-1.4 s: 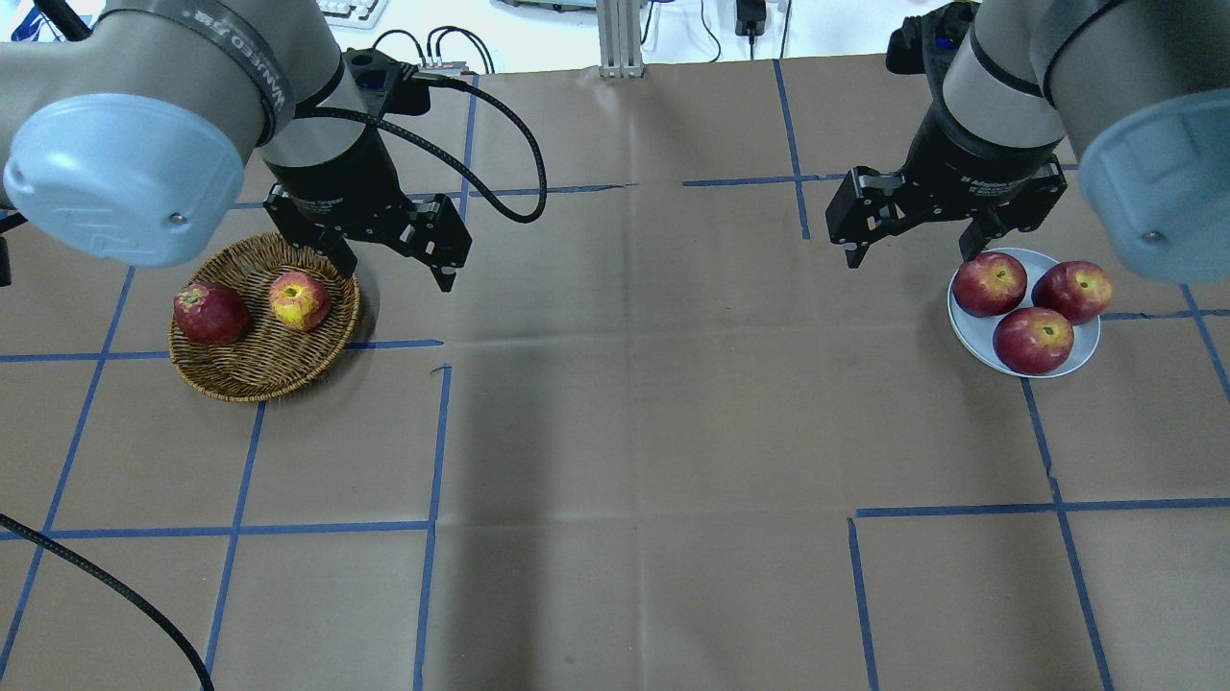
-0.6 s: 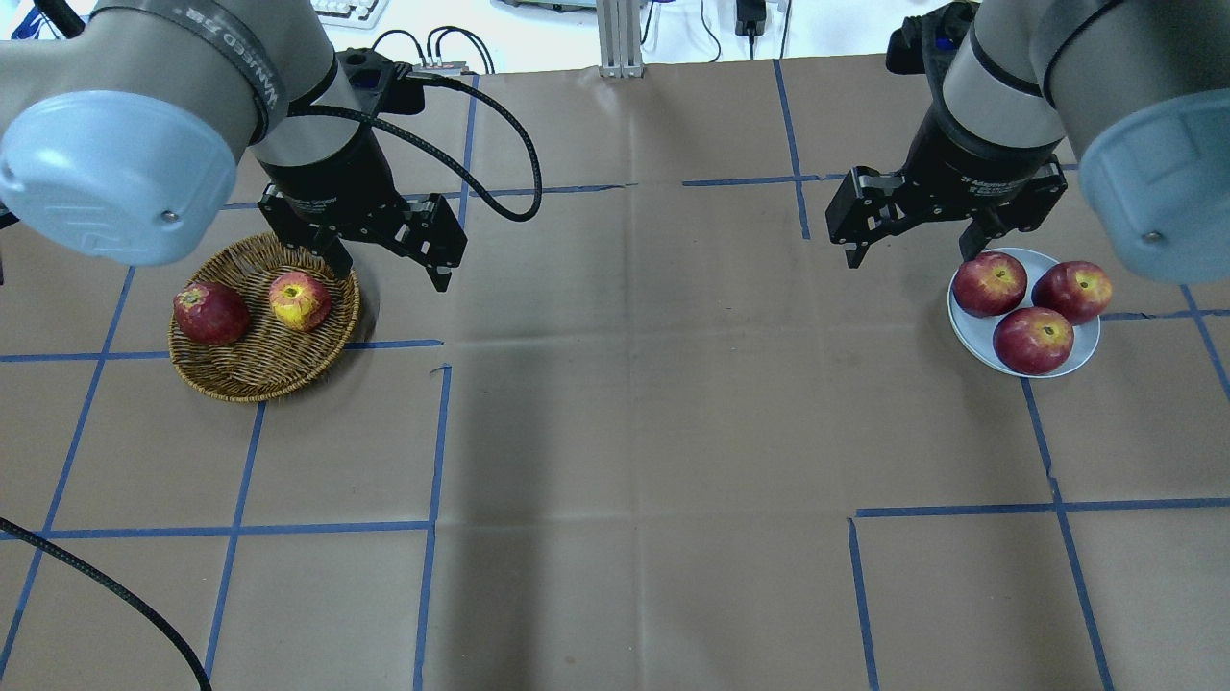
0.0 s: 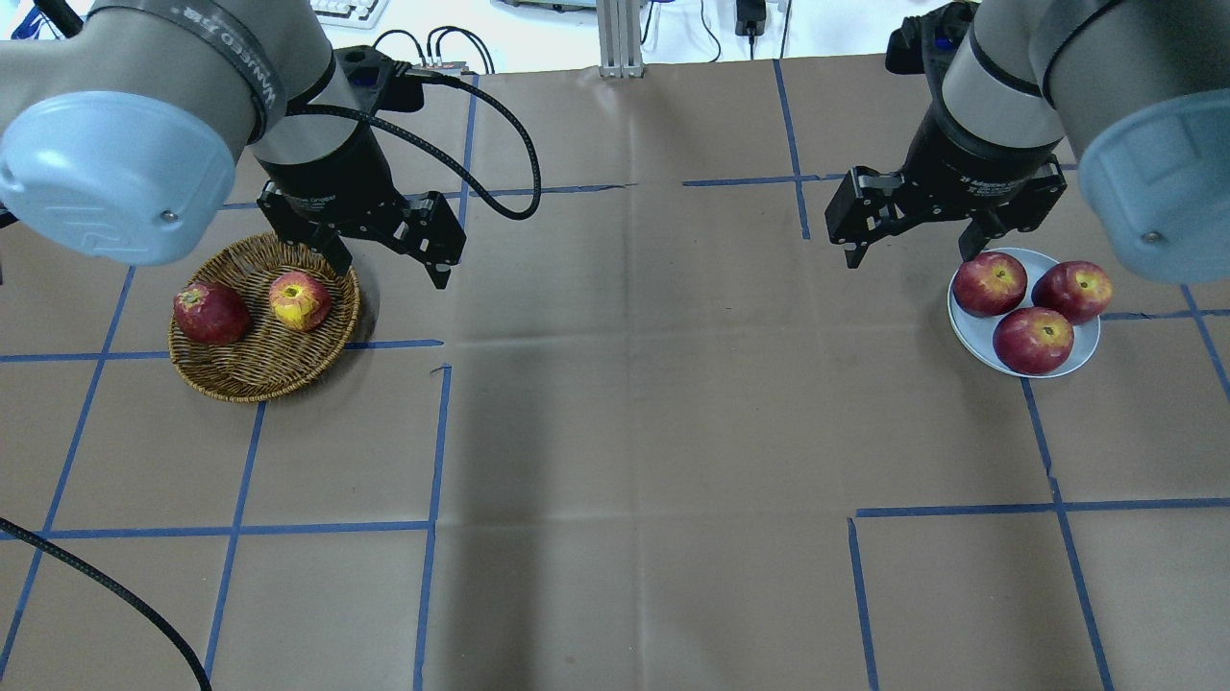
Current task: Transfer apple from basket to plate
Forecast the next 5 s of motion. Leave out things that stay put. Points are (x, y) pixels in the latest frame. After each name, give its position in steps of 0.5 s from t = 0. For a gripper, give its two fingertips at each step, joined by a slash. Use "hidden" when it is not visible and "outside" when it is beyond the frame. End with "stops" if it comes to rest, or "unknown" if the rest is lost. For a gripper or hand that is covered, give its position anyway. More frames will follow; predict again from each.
red-yellow apple: (298, 299) (298, 299) (298, 299) (298, 299) (298, 299) (298, 299) (298, 299) (299, 301) (301, 290) (399, 271) (538, 285)
robot's left gripper: (350, 268)/(440, 279) (350, 260)/(440, 271) (336, 262)/(426, 270) (324, 267)/(410, 275) (257, 256)/(328, 269) (247, 266)/(306, 281) (260, 283)/(316, 297) (274, 301)/(324, 313) (284, 298)/(317, 304) (363, 266)/(404, 268) (536, 297)/(577, 295)

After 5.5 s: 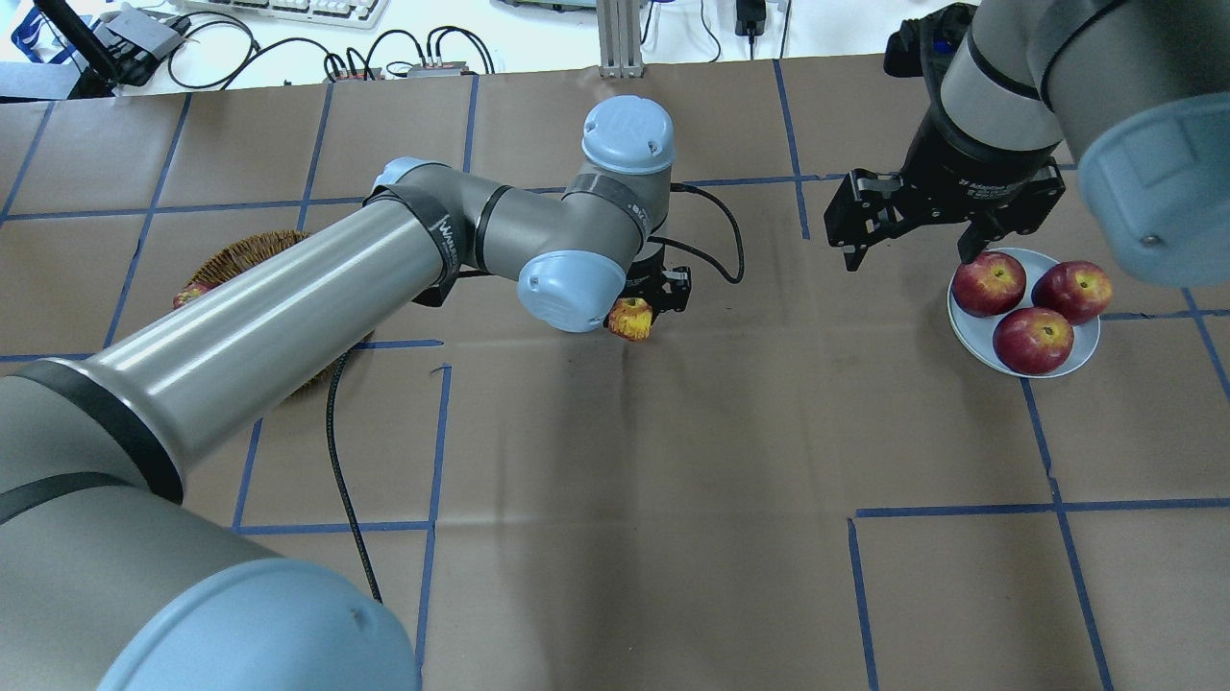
red-yellow apple: (628, 313) (638, 314) (636, 311) (636, 311) (636, 311) (636, 311) (636, 311) (636, 311) (636, 311) (637, 312) (676, 292)
robot's left gripper: (607, 318)/(647, 318) (612, 322)/(654, 321) (601, 310)/(667, 309) (547, 274)/(626, 275) (370, 265)/(465, 273) (306, 277)/(409, 285) (294, 280)/(398, 287) (297, 305)/(400, 311) (296, 312)/(398, 317) (298, 300)/(399, 304) (304, 286)/(403, 290)
robot's right gripper: (853, 260)/(957, 255) (853, 260)/(957, 255) (853, 261)/(957, 255) (851, 260)/(955, 255) (839, 251)/(942, 247) (733, 251)/(826, 249) (641, 271)/(720, 272) (613, 294)/(683, 293) (611, 307)/(677, 305) (611, 308)/(672, 306) (623, 298)/(664, 297)

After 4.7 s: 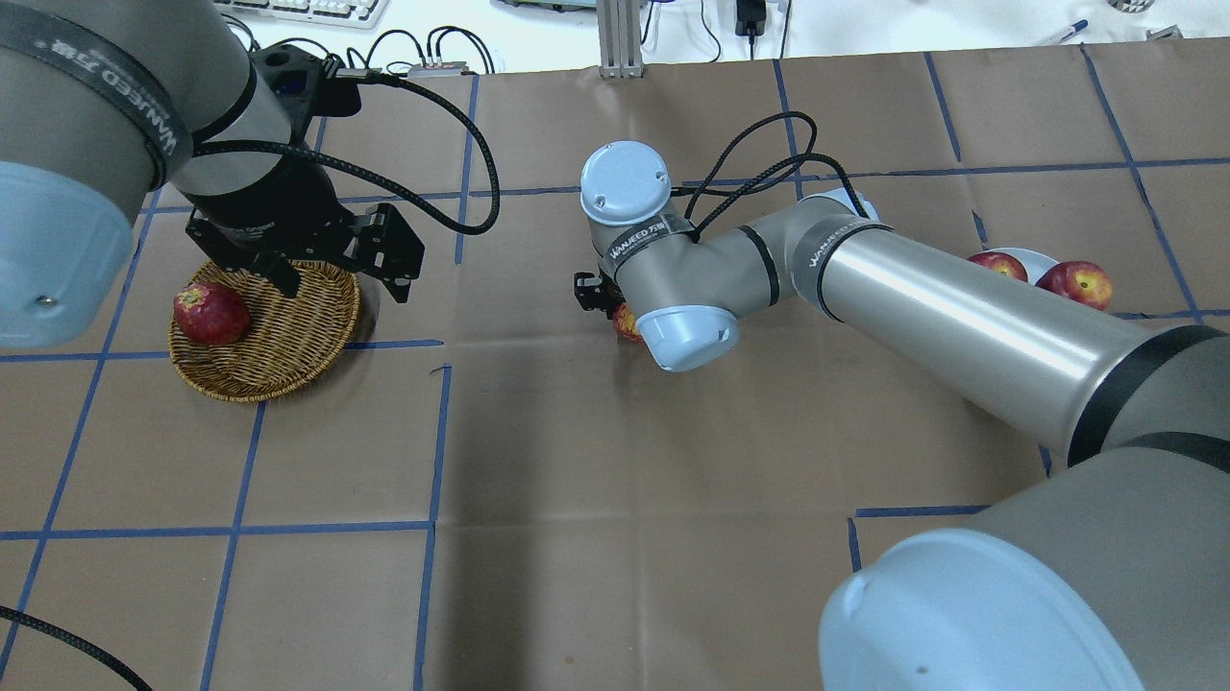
red-yellow apple: (638, 313) (699, 280) (765, 250) (901, 255) (1037, 261) (1086, 267) (1074, 273) (1061, 279) stops
robot's left gripper: (301, 289)/(401, 293) (305, 283)/(404, 286) (308, 269)/(406, 272) (309, 247)/(407, 250) stops
robot's right gripper: (616, 308)/(668, 307) (628, 286)/(669, 285) (747, 241)/(794, 240) (953, 238)/(1005, 233) (1055, 262)/(1103, 255) (1046, 262)/(1089, 255) (1034, 272)/(1076, 265) (1029, 277)/(1086, 268) (1040, 257)/(1116, 245) (1029, 227)/(1118, 211) (919, 243)/(1018, 225)

